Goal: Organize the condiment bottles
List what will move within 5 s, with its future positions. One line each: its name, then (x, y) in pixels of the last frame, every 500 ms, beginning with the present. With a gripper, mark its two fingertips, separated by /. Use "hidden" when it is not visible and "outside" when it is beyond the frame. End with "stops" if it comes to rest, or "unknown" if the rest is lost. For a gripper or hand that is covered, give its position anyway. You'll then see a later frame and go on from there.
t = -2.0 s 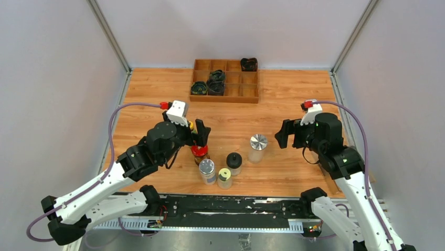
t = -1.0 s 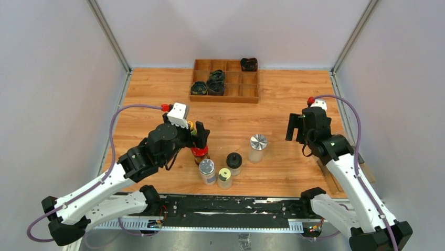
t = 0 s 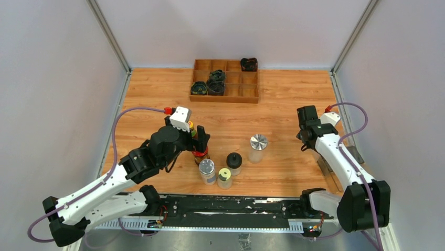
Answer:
clear plastic organizer tray: (344, 171) (344, 171) (343, 169) (340, 164) (337, 159) (334, 154) (331, 149) (323, 132) (307, 112) (279, 95) (257, 99)
robot's left gripper: (189, 128)/(210, 134) (188, 126)/(209, 133) (194, 130)/(214, 138) (196, 131)/(216, 139) (196, 131)/(216, 140) (196, 132)/(216, 141) (197, 133)/(217, 141) (197, 135)/(216, 144) (195, 136)/(214, 144) (191, 137)/(211, 145) (189, 137)/(209, 145)
robot's right gripper: (307, 139)/(321, 148) (308, 138)/(320, 149) (326, 137)/(336, 150) (327, 152)/(335, 165) (326, 154)/(328, 157) (327, 154)/(327, 155) (322, 145)/(322, 146) (312, 127)/(312, 128) (298, 113)/(298, 114) (269, 100)/(269, 100) (247, 106)/(247, 106)

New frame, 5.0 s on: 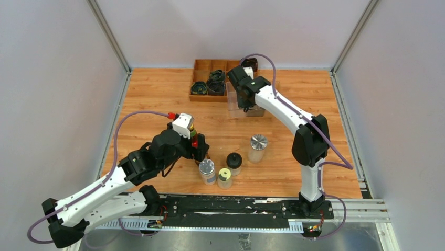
clear plastic organizer tray: (256, 100) (247, 105) (238, 114) (235, 118) stops
robot's left gripper: (189, 137)/(209, 145) (185, 138)/(205, 146) (183, 140)/(203, 148) stops
robot's right gripper: (246, 106)/(247, 106) (238, 110)/(239, 110) (228, 121)/(229, 121) (227, 126)/(227, 126) (226, 127)/(227, 126) (223, 129)/(230, 129) (221, 129)/(233, 128) (219, 115)/(237, 113) (236, 108)/(259, 103) (262, 131)/(285, 126) (258, 147)/(280, 138)

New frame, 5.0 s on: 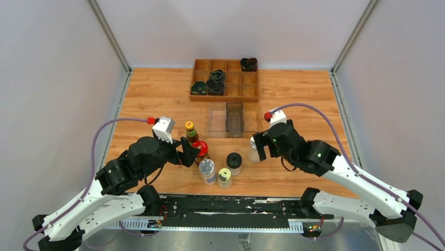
clear shaker jar with silver lid: (257, 148) (257, 148) (257, 148) (257, 148) (257, 148) (258, 148) (260, 143) (260, 134) (258, 129) (257, 126) (256, 120)
robot's right gripper: (258, 147)/(279, 138) (251, 149)/(270, 138) (248, 147)/(266, 137) (251, 146)/(269, 138) (250, 143)/(266, 136) (250, 142)/(266, 136) (253, 138)/(269, 132) (253, 129)/(270, 122) (250, 123)/(266, 115) (250, 120)/(267, 113) (247, 115)/(264, 109)

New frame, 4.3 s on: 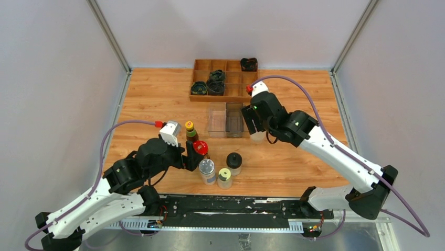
clear shaker jar with silver lid: (258, 128) (256, 122) (255, 115) (253, 109) (254, 105) (253, 101) (252, 99) (252, 100) (252, 100) (252, 104) (252, 106)
robot's right gripper: (250, 122)/(267, 114) (248, 117)/(265, 110) (248, 110)/(265, 104) (247, 101)/(263, 96) (248, 96)/(263, 92) (247, 93)/(262, 89) (246, 90)/(261, 86) (247, 90)/(262, 86) (246, 91)/(261, 87) (247, 95)/(261, 91) (247, 97)/(262, 93)

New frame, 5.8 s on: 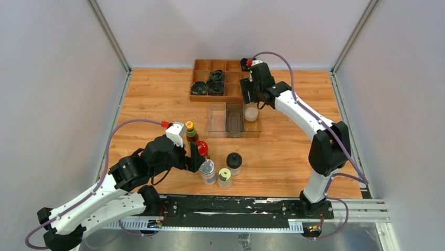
robot's left gripper: (187, 152)/(205, 158) (187, 152)/(205, 158) (186, 152)/(205, 158) (186, 152)/(205, 158) (186, 152)/(205, 159) (186, 152)/(204, 159) (185, 151)/(204, 157) (181, 128)/(204, 132) (175, 120)/(198, 122) (180, 122)/(200, 123) (184, 127)/(196, 127)
robot's right gripper: (246, 98)/(261, 94) (246, 100)/(260, 97) (245, 100)/(260, 97) (244, 100)/(259, 97) (244, 101)/(259, 97) (242, 106)/(261, 101) (249, 110)/(270, 103) (253, 138)/(275, 128) (257, 141)/(279, 133) (256, 143)/(278, 134) (254, 143)/(275, 135)

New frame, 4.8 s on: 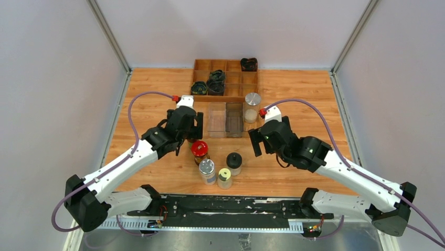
yellow-capped sauce bottle: (192, 134) (192, 134) (193, 133) (194, 132) (196, 128) (199, 123) (203, 116) (208, 112) (215, 108) (222, 104) (228, 101)
robot's left gripper: (181, 126)/(200, 128) (186, 126)/(195, 127) (188, 125)/(196, 126) (189, 120)/(197, 121) (191, 113)/(199, 114) (193, 107)/(202, 109) (198, 99)/(207, 101) (204, 95)/(213, 97) (210, 91)/(219, 93) (218, 88)/(226, 90) (226, 85)/(234, 87)
robot's right gripper: (255, 143)/(277, 134) (253, 144)/(274, 135) (252, 143)/(273, 135) (251, 143)/(272, 134) (252, 145)/(273, 135) (252, 145)/(273, 136) (253, 146)/(274, 136) (255, 146)/(276, 137) (257, 145)/(279, 136) (260, 145)/(282, 137) (265, 151)/(287, 142)

